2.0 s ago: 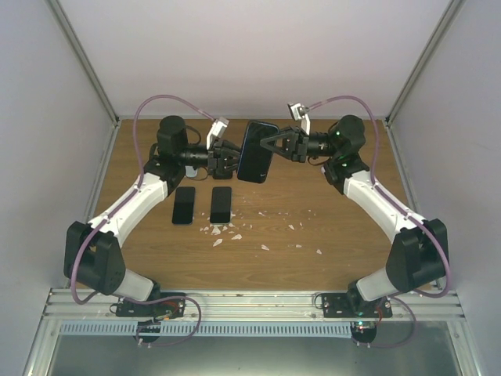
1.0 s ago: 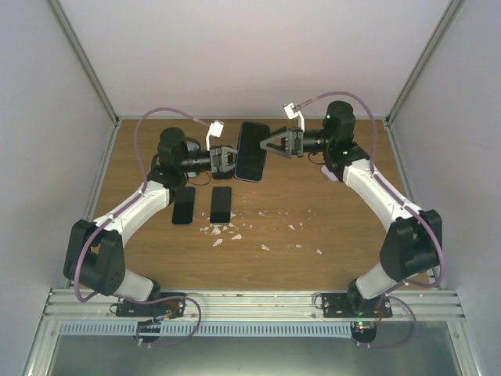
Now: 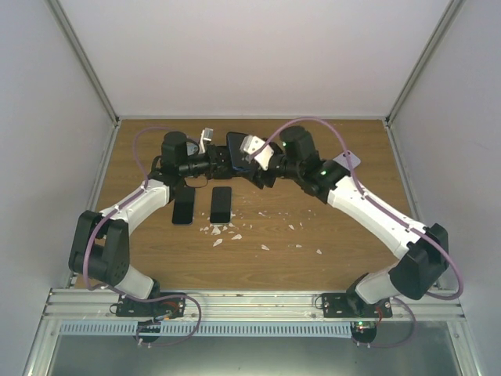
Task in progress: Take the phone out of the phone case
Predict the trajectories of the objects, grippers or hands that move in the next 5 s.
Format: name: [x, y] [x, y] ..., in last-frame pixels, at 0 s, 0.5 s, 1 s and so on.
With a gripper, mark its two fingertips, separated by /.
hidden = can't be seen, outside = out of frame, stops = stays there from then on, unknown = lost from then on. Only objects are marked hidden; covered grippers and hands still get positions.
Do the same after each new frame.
black phone case: [240, 154] [240, 154] [240, 157] [240, 159] [236, 157] [231, 156] [235, 151] [256, 147] [260, 158] [259, 160] [258, 162]
blue-edged phone with black screen: [240, 153] [240, 154] [240, 157] [242, 157] [247, 144] [251, 130] [261, 118] [268, 118] stops
robot's left gripper: [238, 158]/[239, 157] [238, 158]/[239, 157] [239, 160]/[239, 158] [240, 164]/[240, 162] [238, 164]/[239, 162] [225, 163]/[226, 161] [233, 156]/[235, 155] [255, 152]/[256, 151] [257, 161]/[259, 160] [257, 164]/[259, 163] [253, 164]/[262, 161]
robot's right gripper: [239, 173]/[248, 150] [241, 171]/[248, 152] [246, 166]/[250, 154] [249, 165]/[250, 161] [248, 159]/[249, 157] [246, 155]/[247, 153] [272, 127]/[273, 125] [280, 125]/[282, 123] stops

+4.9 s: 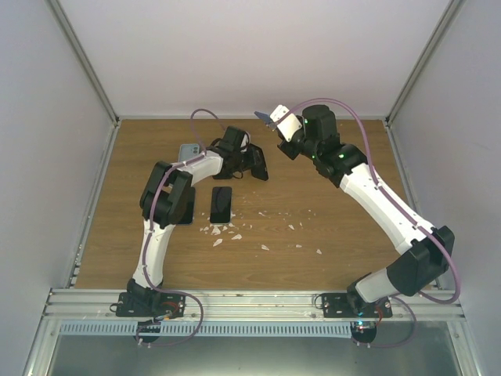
blue-edged phone with black screen: [267, 120] [267, 120] [267, 120] [267, 120] [267, 120] [269, 119] [273, 114] [277, 120] [272, 127] [269, 126] [265, 129]
robot's left gripper: [254, 164]/[262, 161] [250, 165]/[267, 161] [254, 160]/[271, 157] [246, 160]/[269, 157] [250, 161]/[273, 159] [250, 149]/[274, 146] [232, 131]/[256, 127] [207, 126]/[224, 119] [220, 123]/[227, 119] [237, 130]/[239, 126] [251, 133]/[252, 130]
robot's right gripper: [279, 128]/[280, 126] [279, 128]/[280, 126] [279, 128]/[280, 126] [278, 128]/[280, 126] [278, 128]/[280, 127] [281, 127]/[282, 125] [285, 121]/[286, 119] [288, 129]/[289, 127] [281, 139]/[281, 137] [279, 139]/[279, 138] [275, 143]/[276, 142]

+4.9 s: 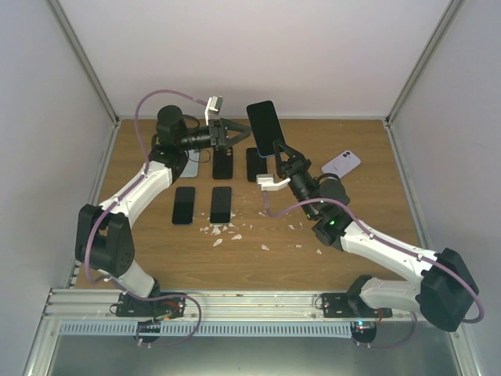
blue-edged phone with black screen: [265, 128] [265, 129] [259, 129] [251, 135] [251, 160] [256, 192] [254, 203] [256, 206] stops
robot's left gripper: [249, 133]/[250, 130] [258, 132]/[258, 130] [256, 131]/[256, 131] [241, 134]/[242, 133] [241, 156]/[241, 155] [250, 190]/[251, 189] [249, 202]/[250, 201] [251, 205]/[252, 204] [256, 205]/[257, 204] [253, 206]/[258, 202] [248, 204]/[261, 197]
robot's right gripper: [276, 142]/[276, 141] [275, 143]/[275, 142] [275, 147]/[276, 140] [279, 153]/[285, 136] [289, 150]/[299, 130] [293, 146]/[305, 124] stops

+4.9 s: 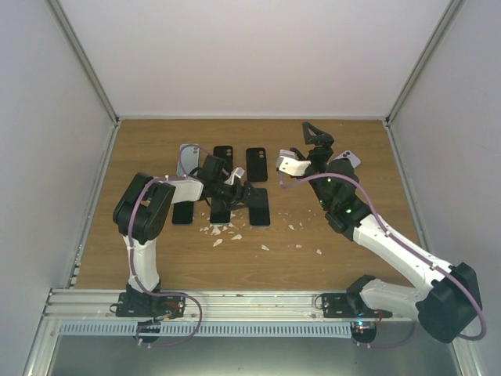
robot's left gripper: [248, 205]/[261, 197] [246, 193]/[261, 187] [243, 166]/[261, 167] [224, 152]/[243, 153] [223, 156]/[241, 157] [220, 156]/[238, 155] [218, 158]/[236, 156] stops
robot's right gripper: [293, 147]/[306, 123] [292, 142]/[307, 116] [285, 129]/[305, 101] [289, 143]/[311, 120] [306, 154]/[329, 137] [310, 149]/[332, 134] [313, 157]/[334, 142] [321, 163]/[342, 149] [330, 175]/[353, 163] [342, 179]/[366, 172] [343, 176]/[365, 172]

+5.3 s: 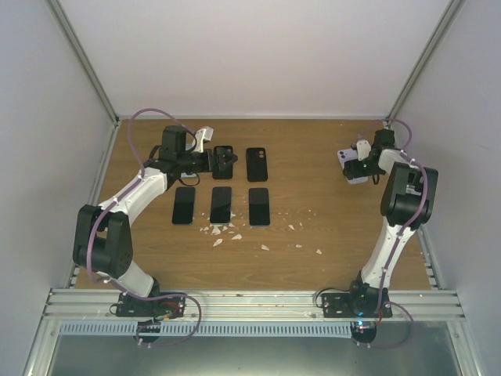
phone in lilac case: [352, 166] [344, 167] [336, 168] [321, 169] [299, 175] [278, 187] [266, 199] [258, 208] [258, 212] [258, 213] [261, 196]
robot's left gripper: [219, 160]/[236, 158] [219, 160]/[236, 158] [221, 162]/[238, 160] [242, 168]/[256, 167] [247, 154]/[256, 174] [246, 167]/[240, 201] [250, 183]/[240, 209] [246, 193]/[244, 200] [242, 202]/[240, 206] [241, 206]/[239, 209] [242, 185]/[242, 188]
robot's right gripper: [345, 174]/[364, 170] [340, 177]/[358, 174] [331, 173]/[347, 173] [317, 172]/[329, 170] [298, 181]/[307, 176] [279, 196]/[283, 188] [268, 211]/[268, 203] [267, 216]/[265, 206] [268, 212]/[264, 200] [272, 201]/[271, 182] [283, 180]/[286, 163]

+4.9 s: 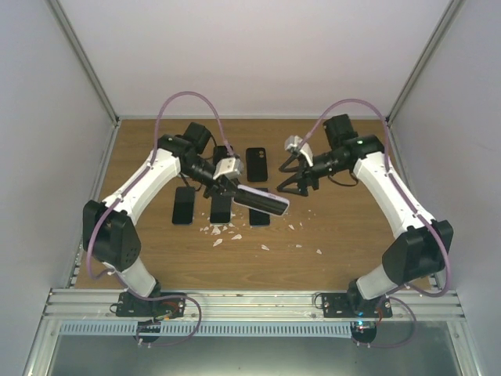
phone in lilac case: [261, 200] [260, 171] [260, 149] [260, 147] [260, 147] [260, 148] [260, 149] [260, 150] [261, 151] stops
robot's left gripper: [243, 192]/[243, 196] [239, 165]/[239, 166] [238, 152]/[238, 153] [239, 150]/[238, 151] [239, 151]/[239, 153] [239, 153]/[238, 153] [238, 154]/[238, 154] [238, 154]/[237, 155] [238, 155]/[238, 156] stops
robot's right gripper: [278, 189]/[280, 170] [292, 156]/[297, 143] [295, 153]/[295, 141] [294, 156]/[293, 146] [292, 153]/[292, 147] [292, 151]/[292, 148] [292, 152]/[292, 149] [292, 153]/[292, 150] [293, 154]/[293, 151] [294, 155]/[293, 153] [295, 157]/[294, 155]

